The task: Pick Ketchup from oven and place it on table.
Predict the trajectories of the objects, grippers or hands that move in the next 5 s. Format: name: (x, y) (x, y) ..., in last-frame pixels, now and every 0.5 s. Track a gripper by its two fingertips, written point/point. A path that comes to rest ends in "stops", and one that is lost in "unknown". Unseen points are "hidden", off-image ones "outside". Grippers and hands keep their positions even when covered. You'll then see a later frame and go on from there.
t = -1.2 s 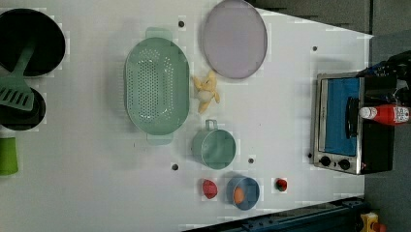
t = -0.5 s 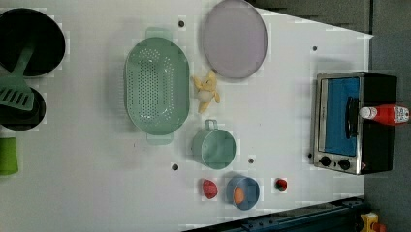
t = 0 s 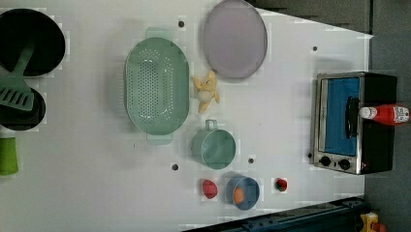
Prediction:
red ketchup bottle: (388, 115) (388, 115) (388, 115) (388, 115) (386, 118) (388, 118) (399, 116) (393, 103) (377, 93) (322, 107) (286, 124)
black robot gripper: outside (393, 115)/(401, 145) outside (406, 104)/(405, 131) (397, 104)/(396, 132) (397, 108)/(395, 130) outside outside (371, 75)/(389, 101) (316, 90)/(336, 112) (280, 110)/(299, 129)

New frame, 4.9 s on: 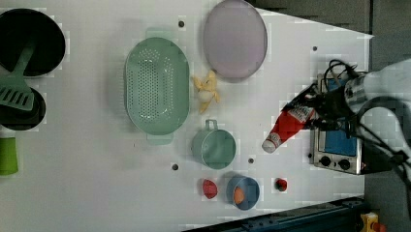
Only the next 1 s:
red ketchup bottle: (290, 124) (274, 126) (263, 131)
black robot gripper: (283, 109)/(303, 128) (271, 112)/(287, 130) (262, 117)/(276, 139)

